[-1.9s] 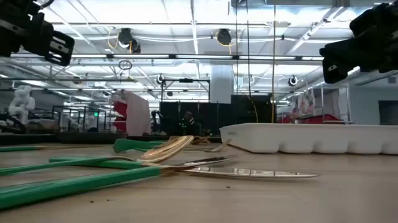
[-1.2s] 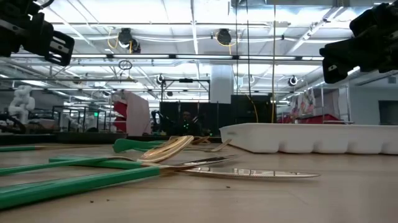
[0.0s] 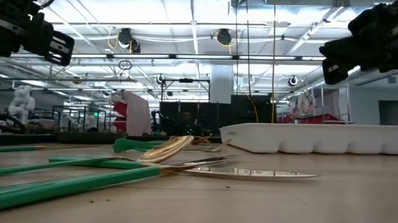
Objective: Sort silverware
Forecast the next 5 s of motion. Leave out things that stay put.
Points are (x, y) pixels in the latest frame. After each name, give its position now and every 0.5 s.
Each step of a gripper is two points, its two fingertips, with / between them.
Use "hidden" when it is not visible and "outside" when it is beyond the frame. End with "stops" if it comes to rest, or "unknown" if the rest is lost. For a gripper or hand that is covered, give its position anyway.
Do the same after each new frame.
robot's left gripper: (39, 17)/outside (25, 16)/outside outside outside outside outside outside (107, 12)/outside (105, 15)/(109, 4) (136, 25)/(142, 17) (165, 66)/(169, 63)
robot's right gripper: (324, 44)/(320, 47) (322, 38)/(319, 42) (311, 30)/(309, 35) (310, 30)/(308, 35) (310, 30)/(308, 35) (310, 32)/(308, 36) (309, 35)/(307, 39) (313, 22)/(310, 26) (313, 18)/(311, 23) (315, 8)/(314, 11) (307, 35)/(306, 37)

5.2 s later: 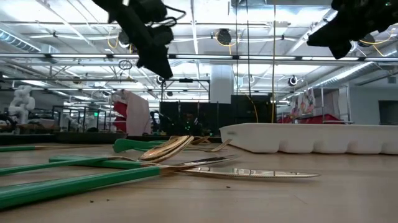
robot's left gripper: (170, 79)/(173, 77) (173, 111)/(176, 111) (181, 126)/(185, 127) (184, 135)/(188, 137) (185, 144)/(187, 145) (190, 138)/(190, 139) (187, 140)/(190, 140) (186, 139)/(188, 140) (186, 139)/(186, 139) (188, 130)/(189, 130) (175, 131)/(177, 130)
robot's right gripper: (307, 41)/(306, 44) (310, 51)/(308, 58) (311, 52)/(309, 60) (311, 52)/(309, 60) (312, 55)/(311, 63) (312, 55)/(311, 63) (312, 55)/(311, 63) (312, 55)/(311, 63) (314, 58)/(313, 66) stops

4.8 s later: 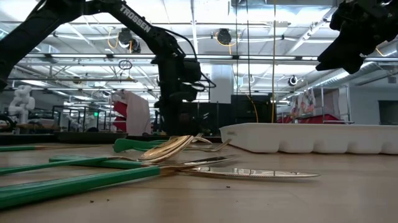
gold fork with green handle: (177, 140) (177, 140) (178, 140) (179, 139) (181, 137) (185, 123) (213, 90) (232, 90) (243, 99) (251, 110) hidden
robot's left gripper: (172, 129)/(173, 129) (175, 131)/(179, 130) (165, 145)/(169, 146) (171, 146)/(172, 146) (174, 137)/(174, 137) (179, 124)/(180, 124) (214, 89)/(214, 89) (226, 93)/(226, 93) (238, 102)/(238, 102) (242, 117)/(242, 117) (239, 125)/(239, 125)
robot's right gripper: (316, 61)/(315, 69) (315, 60)/(314, 68) (315, 60)/(314, 68) (315, 60)/(314, 68) (316, 61)/(315, 69) (316, 62)/(315, 70) (306, 52)/(307, 60) (306, 38)/(307, 47) stops

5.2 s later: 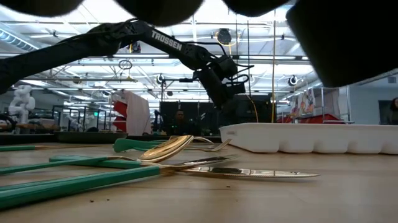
robot's left gripper: (239, 125)/(239, 125) (241, 93)/(241, 93) outside outside outside outside outside (154, 10)/(154, 10) (185, 87)/(185, 87) (189, 119)/(189, 119) (188, 123)/(188, 123)
robot's right gripper: (306, 38)/(307, 47) (310, 57)/(312, 64) (259, 80)/(263, 80) (263, 113)/(262, 113) (253, 129)/(251, 128) (246, 135)/(246, 135) (249, 135)/(248, 134) (248, 103)/(246, 106) (272, 9)/(270, 15) (292, 1)/(290, 7) (292, 2)/(290, 8)

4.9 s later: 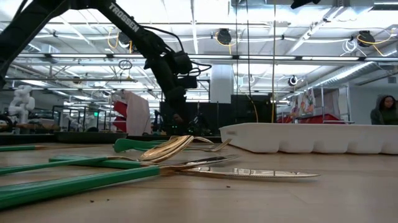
gold knife with green handle: (39, 148) (39, 148) (39, 148) (39, 148) (39, 148) (39, 148) (39, 148) (40, 148) (41, 149) (44, 149) (49, 149)
robot's left gripper: (188, 121)/(188, 121) (193, 131)/(194, 131) (191, 140)/(191, 140) (190, 130)/(190, 130) (162, 78)/(164, 75) (88, 91)/(95, 90) (57, 117)/(64, 117) (18, 131)/(25, 132) (13, 151)/(20, 151) (14, 161)/(17, 162) (26, 149)/(27, 150)
robot's right gripper: (292, 2)/(290, 8) (292, 2)/(290, 8) outside/(291, 7) outside/(291, 7) outside/(291, 7) outside/(289, 6) outside/(289, 5) outside/(289, 5) outside/(286, 2) stops

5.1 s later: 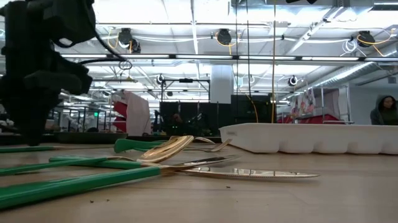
robot's left gripper: (33, 145)/(33, 145) (45, 130)/(46, 129) (62, 125)/(72, 126) (64, 135)/(75, 137) (44, 141)/(56, 144) (43, 156)/(51, 159) (50, 154)/(51, 154) (62, 141)/(62, 141) (101, 62)/(104, 61) (52, 79)/(55, 79) (29, 130)/(29, 130)
robot's right gripper: outside/(285, 2) outside/(283, 7) (274, 21)/(269, 28) (274, 21)/(269, 28) (274, 20)/(269, 28) (274, 20)/(269, 28) (274, 19)/(269, 28) (274, 19)/(269, 27) (252, 39)/(247, 48) (230, 52)/(221, 65) (230, 50)/(222, 64)

